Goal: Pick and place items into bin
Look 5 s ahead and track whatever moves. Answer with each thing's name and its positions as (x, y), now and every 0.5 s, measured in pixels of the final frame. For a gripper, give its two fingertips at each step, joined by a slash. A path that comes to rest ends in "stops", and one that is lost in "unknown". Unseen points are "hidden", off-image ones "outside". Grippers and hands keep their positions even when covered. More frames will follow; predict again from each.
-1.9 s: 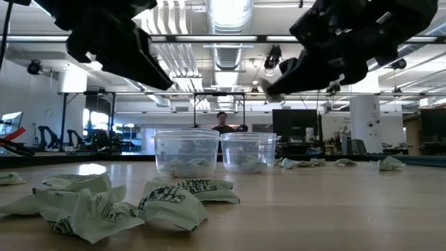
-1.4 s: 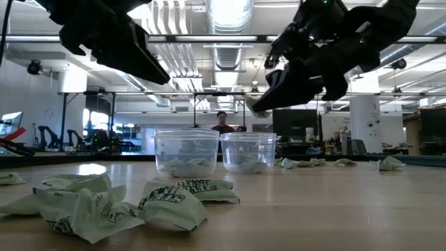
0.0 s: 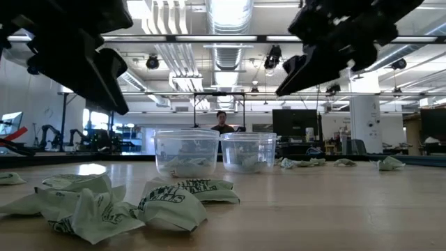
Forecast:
pale green candy packet: (73, 183) (73, 183) (73, 183) (73, 183) (81, 181) (79, 178) (106, 147) (133, 116) (157, 110) (181, 112) (192, 121)
robot's left gripper: (124, 110)/(113, 108) (102, 145)/(89, 144) (90, 171)/(77, 173) (89, 174)/(76, 176) (81, 180)/(74, 182) (76, 181)/(75, 181) (93, 144)/(93, 144) (130, 118)/(130, 118) (182, 88)/(181, 88) (188, 104)/(187, 104) (188, 105)/(186, 109)
robot's right gripper: (285, 91)/(280, 94) (323, 69)/(315, 74) (330, 72)/(322, 76) (329, 72)/(323, 76) (329, 72)/(323, 76) (329, 74)/(323, 76) (329, 74)/(324, 77) (328, 74)/(324, 76) (328, 74)/(324, 76) (328, 75)/(324, 77) (331, 82)/(327, 84)

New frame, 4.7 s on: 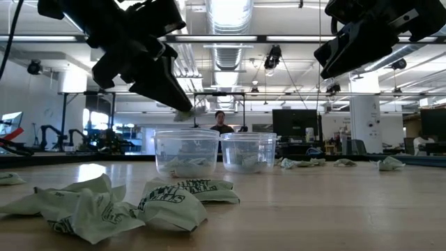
pale green candy packet: (190, 112) (193, 127) (197, 142) (199, 151) stops
robot's left gripper: (187, 107)/(187, 108) (188, 100)/(186, 104) (187, 80)/(187, 82) stops
robot's right gripper: (328, 75)/(324, 77) (327, 99)/(324, 99) (307, 121)/(307, 121) (298, 146)/(297, 144) (300, 155)/(298, 151) (299, 166)/(298, 164) (298, 160)/(298, 160) (299, 158)/(299, 158) (297, 159)/(297, 157) (301, 166)/(300, 163) (301, 165)/(301, 165)

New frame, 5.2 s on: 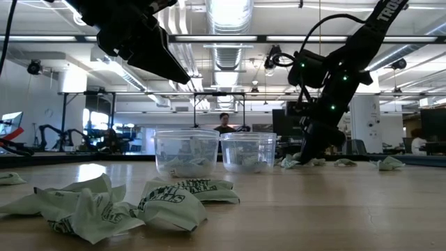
pale green candy packet: (300, 160) (291, 135) (272, 128) (254, 121) (247, 133) (246, 151) stops
pale green candy packet: (9, 179) (9, 179) (9, 179) (9, 179) (9, 179) (9, 179) (9, 179) (9, 179) (9, 179) (8, 178) (16, 169)
robot's left gripper: (186, 79)/(185, 81) (185, 80)/(184, 82) (185, 81)/(184, 82) (183, 83)/(182, 85) (179, 87)/(177, 89) (146, 101)/(142, 102) (76, 104)/(63, 101) (26, 153)/(10, 156) (7, 167)/outside (1, 179)/outside (20, 171)/(19, 172)
robot's right gripper: (301, 163)/(301, 163) (293, 138)/(293, 138) (275, 116)/(275, 116) (257, 125)/(257, 125) (252, 128)/(251, 127) (268, 102)/(262, 103) (303, 78)/(295, 81) (314, 83)/(308, 85) stops

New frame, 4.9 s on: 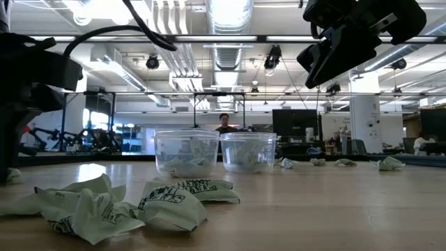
pale green candy packet: (7, 176) (81, 138) (175, 98) (185, 107) (188, 153) stops
robot's left gripper: (5, 177)/(3, 178) (101, 118)/(100, 119) (183, 97)/(183, 97) (191, 106)/(191, 106) (190, 106)/(189, 109) (192, 103)/(191, 107) (193, 103)/(191, 107) (194, 102)/(192, 106) stops
robot's right gripper: (316, 83)/(310, 86) (316, 83)/(310, 86) (315, 84)/(310, 86) (320, 89)/(315, 91) (327, 118)/(323, 117) (334, 133)/(334, 130) (338, 146)/(338, 145) (343, 149)/(344, 148) (345, 152)/(349, 150) (349, 152)/(355, 151) (348, 166)/(353, 164)

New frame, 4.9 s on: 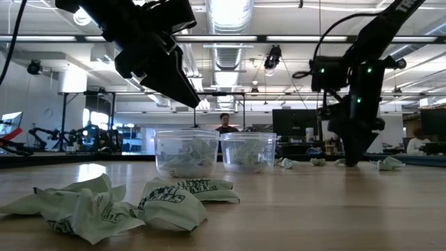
pale green candy packet: (345, 162) (336, 162) (333, 162) (329, 157) (325, 151) (317, 131) (304, 96) (280, 86) (258, 106) (253, 144) (252, 151)
robot's left gripper: (195, 101)/(194, 104) (195, 101)/(193, 105) (195, 100)/(194, 104) (195, 100)/(194, 104) (195, 100)/(194, 104) (195, 100)/(194, 104) (195, 100)/(194, 104) (194, 102)/(193, 105) (186, 107)/(184, 111) (185, 107)/(183, 112) (166, 112)/(161, 114)
robot's right gripper: (351, 165)/(355, 163) (337, 159)/(341, 157) (332, 166)/(336, 163) (332, 164)/(333, 163) (332, 162)/(332, 162) (320, 133)/(320, 133) (309, 97)/(308, 98) (281, 86)/(280, 86) (256, 106)/(255, 107) (256, 115)/(254, 115) (272, 109)/(267, 110)

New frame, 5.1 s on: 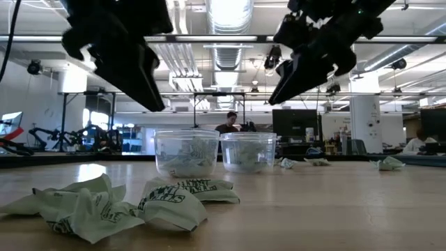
pale green candy packet: hidden hidden hidden hidden hidden hidden (61, 127) (117, 114) (160, 117) (167, 136) (174, 155)
robot's left gripper: (159, 107)/(154, 108) (77, 98)/(56, 91) outside outside outside outside (14, 153)/(13, 153) (130, 99)/(130, 100) (183, 102)/(183, 102) (182, 109)/(182, 110) (184, 106)/(182, 111)
robot's right gripper: (277, 102)/(272, 103) (321, 89)/(313, 93) (329, 88)/(321, 92) (328, 88)/(322, 92) (328, 90)/(321, 93) (330, 94)/(324, 97) (328, 94)/(324, 97) (328, 94)/(324, 97) (328, 95)/(324, 97) (328, 95)/(324, 97) (330, 98)/(325, 100)

